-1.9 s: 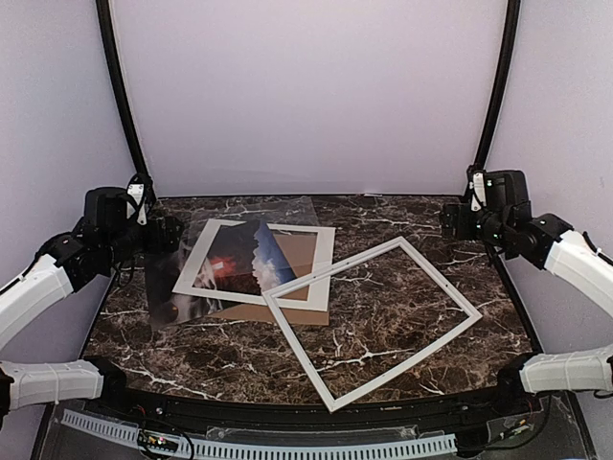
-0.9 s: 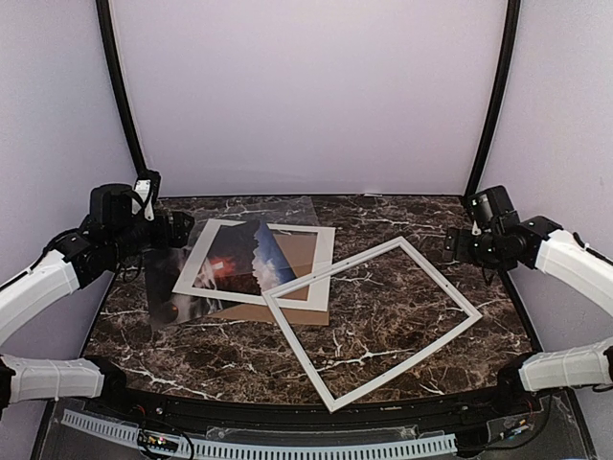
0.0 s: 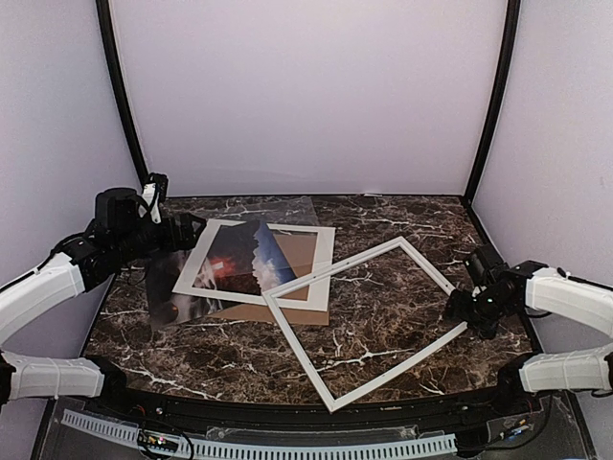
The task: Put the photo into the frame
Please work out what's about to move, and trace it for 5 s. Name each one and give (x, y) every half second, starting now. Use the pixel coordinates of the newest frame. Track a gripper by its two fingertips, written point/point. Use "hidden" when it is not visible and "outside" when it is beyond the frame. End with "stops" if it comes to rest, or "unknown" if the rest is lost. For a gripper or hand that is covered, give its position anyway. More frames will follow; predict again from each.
white picture frame: (371, 310) (371, 310) (374, 303) (376, 297) (376, 295) (376, 295) (376, 295) (374, 294) (374, 293) (382, 293) (390, 290)
robot's left gripper: (174, 223)/(205, 222) (177, 224)/(207, 223) (180, 226)/(210, 225) (191, 243)/(223, 245) stops
robot's right gripper: (446, 315)/(475, 330) (451, 316)/(469, 327) (462, 298)/(476, 304) (458, 273)/(469, 275) (439, 285)/(458, 293) (444, 299)/(457, 305) (465, 284)/(472, 286) (448, 278)/(465, 287) (437, 303)/(452, 310) (444, 298)/(451, 301) (461, 282)/(467, 283)

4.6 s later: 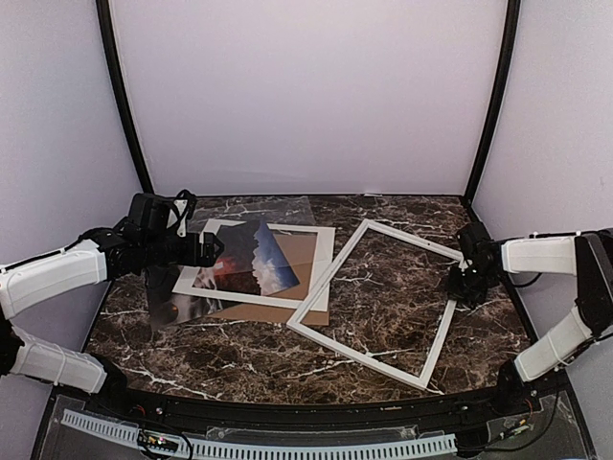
white picture frame: (385, 292) (392, 289) (399, 286) stops
robot's left gripper: (190, 244)/(222, 247) (190, 245)/(222, 248) (195, 246)/(228, 249) (175, 250)/(207, 244) (167, 255)/(195, 244) (170, 245)/(195, 232) (167, 241)/(191, 228) (179, 235)/(198, 223) (186, 236)/(202, 223) (188, 238)/(200, 224) (194, 232)/(204, 217)
robot's right gripper: (451, 295)/(458, 298) (460, 278)/(466, 279) (456, 270)/(462, 270) (438, 245)/(467, 245) (361, 218)/(388, 219) (309, 224)/(331, 227) (303, 226)/(323, 231) (303, 227)/(322, 234) (303, 228)/(322, 236) stops

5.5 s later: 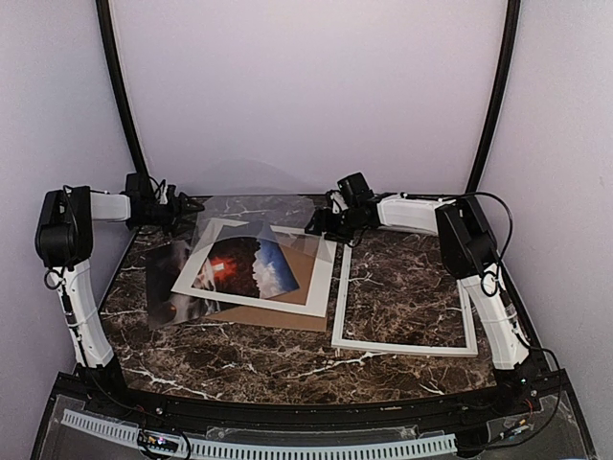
clear plastic sheet: (259, 210) (259, 205) (260, 201) (259, 198) (259, 196) (258, 203) (257, 210) (255, 226) (255, 232) (253, 234) (251, 236)
robot's left gripper: (195, 225)/(204, 209) (196, 220)/(204, 201) (195, 212)/(202, 192) (195, 201)/(200, 181) (195, 196)/(199, 174) (196, 192)/(198, 169) (197, 186)/(199, 162) (191, 189)/(200, 168) (176, 219)/(194, 202) (173, 233)/(191, 217) (180, 234)/(197, 219)
robot's right gripper: (306, 233)/(325, 239) (306, 233)/(325, 240) (306, 234)/(325, 240) (306, 234)/(325, 240) (306, 234)/(325, 240) (306, 234)/(325, 240) (306, 234)/(325, 240) (306, 234)/(325, 240) (306, 232)/(325, 239) (302, 224)/(321, 233) (299, 220)/(318, 230)

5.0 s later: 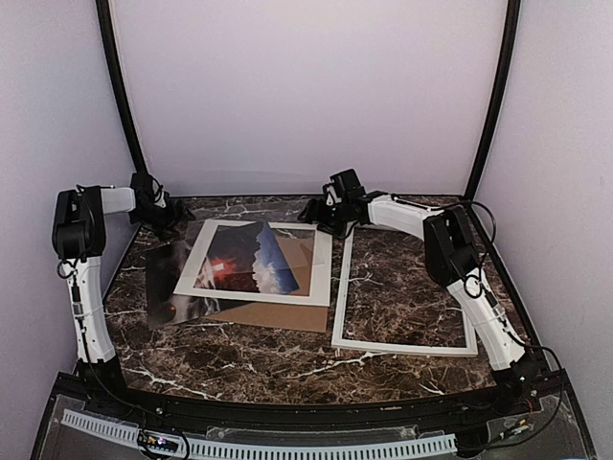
clear plastic sheet: (251, 236) (254, 240) (257, 247) (257, 249) (256, 250) (251, 243) (233, 223) (231, 196) (241, 196) (267, 228) (271, 231)
robot's left gripper: (179, 234)/(196, 219) (190, 239)/(203, 224) (193, 242)/(203, 224) (199, 234)/(206, 217) (197, 239)/(205, 227) (197, 230)/(200, 226) (189, 200)/(189, 199) (198, 156)/(198, 156) (199, 169)/(199, 169) (223, 193)/(223, 193) (225, 193)/(225, 193)
robot's right gripper: (299, 220)/(318, 229) (309, 226)/(326, 240) (317, 229)/(331, 243) (312, 233)/(326, 246) (310, 236)/(325, 249) (310, 237)/(325, 249) (315, 216)/(334, 223) (329, 173)/(348, 164) (328, 178)/(344, 152) (315, 197)/(320, 169) (319, 218)/(318, 211)

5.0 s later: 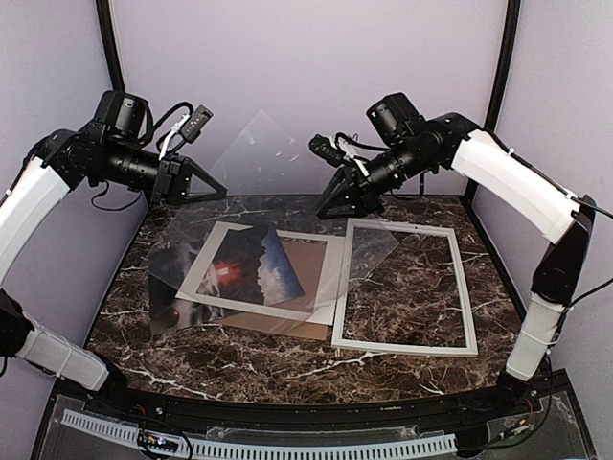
clear plastic sheet: (271, 231) (273, 233) (273, 233) (283, 235) (356, 214) (388, 258) (396, 274) (398, 277) stops
robot's left gripper: (225, 193)/(225, 193) (225, 193)/(225, 193) (225, 193)/(225, 193) (224, 184)/(227, 190) (194, 153)/(222, 160) (193, 162)/(228, 165) (209, 177)/(243, 179) (232, 195)/(264, 195) (248, 208)/(280, 210) stops
robot's right gripper: (319, 217)/(317, 209) (318, 218)/(316, 210) (317, 213)/(315, 207) (325, 202)/(325, 202) (381, 162)/(381, 162) (397, 228)/(397, 229) (418, 242)/(418, 242) (424, 254)/(424, 254) (427, 257)/(428, 257) stops

